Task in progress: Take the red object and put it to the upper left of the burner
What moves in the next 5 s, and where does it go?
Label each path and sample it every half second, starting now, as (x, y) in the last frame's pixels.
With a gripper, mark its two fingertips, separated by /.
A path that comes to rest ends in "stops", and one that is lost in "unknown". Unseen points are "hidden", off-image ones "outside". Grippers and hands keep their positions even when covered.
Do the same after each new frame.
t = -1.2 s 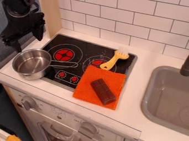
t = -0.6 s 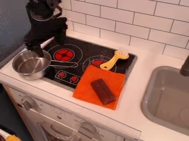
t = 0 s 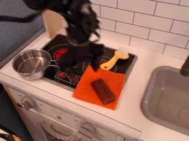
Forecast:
red-brown chocolate bar: (103, 92) (103, 92) (103, 91) (103, 91) (102, 73) (99, 53) (89, 44) (78, 36) (68, 37) (67, 37) (64, 39)
black robot gripper: (71, 80)/(95, 71) (93, 97)/(117, 91) (96, 99)/(115, 94) (96, 98)/(113, 94) (96, 80)/(113, 75) (93, 60)/(109, 55) (83, 52)/(97, 46) (74, 43)/(85, 37) (64, 43)/(74, 37) (62, 43)/(74, 36) (59, 46)/(72, 38)

